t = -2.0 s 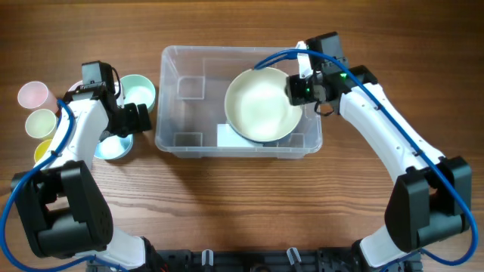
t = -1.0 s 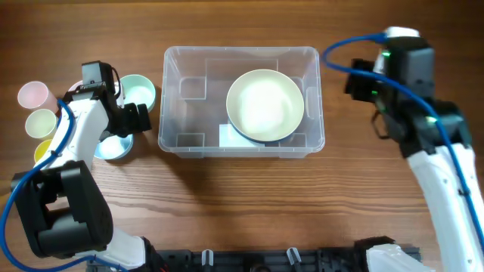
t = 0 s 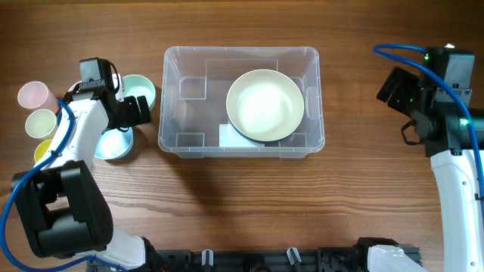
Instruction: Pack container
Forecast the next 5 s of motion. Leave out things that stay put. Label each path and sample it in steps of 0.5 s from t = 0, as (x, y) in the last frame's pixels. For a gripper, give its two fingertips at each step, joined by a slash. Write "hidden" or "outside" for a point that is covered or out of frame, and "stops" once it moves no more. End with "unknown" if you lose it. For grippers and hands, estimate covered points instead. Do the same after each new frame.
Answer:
small light blue bowl: (113, 141) (113, 141) (113, 141) (113, 141) (112, 141) (110, 141) (98, 112) hidden (195, 74) (200, 80) (201, 82)
robot's left gripper: (111, 123)/(146, 114) (116, 126)/(150, 118) (116, 134)/(147, 130) (119, 135)/(144, 132) (127, 135)/(136, 135) (130, 137)/(130, 137) (111, 97)/(111, 97) (144, 87)/(144, 87) (211, 87)/(211, 87) (221, 103)/(221, 103) (214, 104)/(214, 104)

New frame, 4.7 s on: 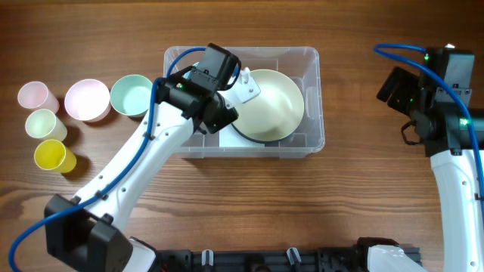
robot's left gripper: (222, 106)/(222, 107) (205, 102)/(205, 102) (209, 107)/(209, 107) (214, 101)/(214, 101) (211, 95)/(215, 107) (211, 82)/(218, 100) (157, 58)/(172, 64) (110, 90)/(137, 77) (111, 119)/(118, 100) (108, 129)/(108, 109) (117, 124)/(115, 107)

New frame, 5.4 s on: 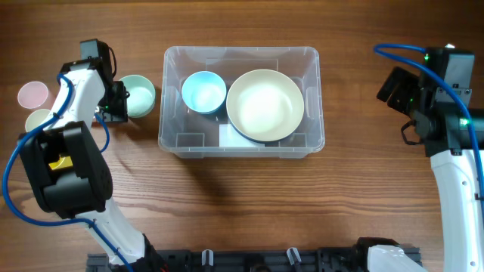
small mint green bowl: (134, 96) (134, 96) (125, 87) (129, 73) (165, 73) (201, 74) (210, 81) (208, 87) (205, 89) stops
robot's left gripper: (120, 121)/(120, 106) (126, 120)/(127, 112) (128, 115)/(128, 114) (112, 86)/(112, 86) (156, 70)/(156, 70) (186, 77)/(186, 77) (190, 85)/(190, 85) (188, 86)/(188, 86) (174, 85)/(200, 82) (131, 71)/(146, 63) (72, 114)/(79, 89)

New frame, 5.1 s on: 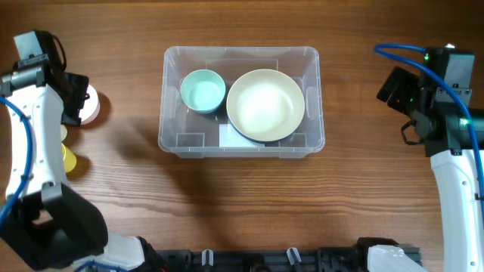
small pink bowl: (76, 103) (76, 103) (76, 103) (80, 103) (88, 102) (85, 101) (98, 67) (138, 54) (189, 68) (205, 82) (208, 85)
robot's left gripper: (74, 117)/(80, 92) (95, 131)/(96, 111) (88, 133)/(86, 117) (92, 130)/(91, 120) (95, 124)/(95, 124) (90, 125)/(90, 125) (85, 97)/(85, 97) (159, 46)/(159, 46) (176, 69)/(176, 69) (185, 86)/(185, 86) (187, 87)/(187, 87)

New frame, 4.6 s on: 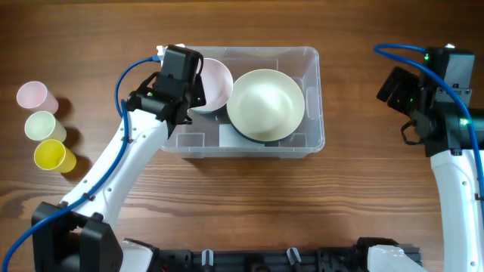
robot's left gripper: (185, 86)/(185, 86) (188, 87)/(188, 87) (187, 86)/(187, 86) (184, 85)/(184, 85) (184, 83)/(184, 83) (179, 85)/(179, 85) (170, 87)/(193, 79) (138, 91)/(165, 77) (52, 153)/(77, 125) (62, 149)/(67, 144) (65, 148)/(74, 141)

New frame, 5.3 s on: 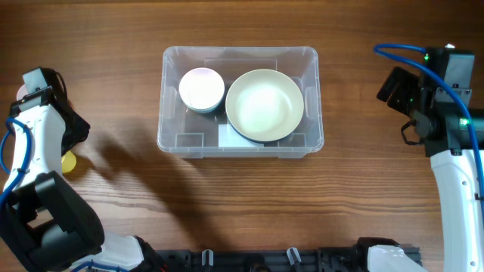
yellow cup: (54, 156) (54, 156) (54, 156) (54, 156) (57, 156) (64, 139) (153, 80) (192, 97) hidden (208, 126) (211, 127)
robot's left gripper: (59, 150)/(73, 139) (55, 147)/(69, 136) (58, 149)/(72, 139) (63, 149)/(75, 140) (70, 145)/(70, 145) (75, 128)/(76, 128) (169, 76)/(169, 76) (214, 105)/(214, 105) (220, 118)/(221, 118) (220, 122)/(221, 122) (217, 121)/(226, 123)

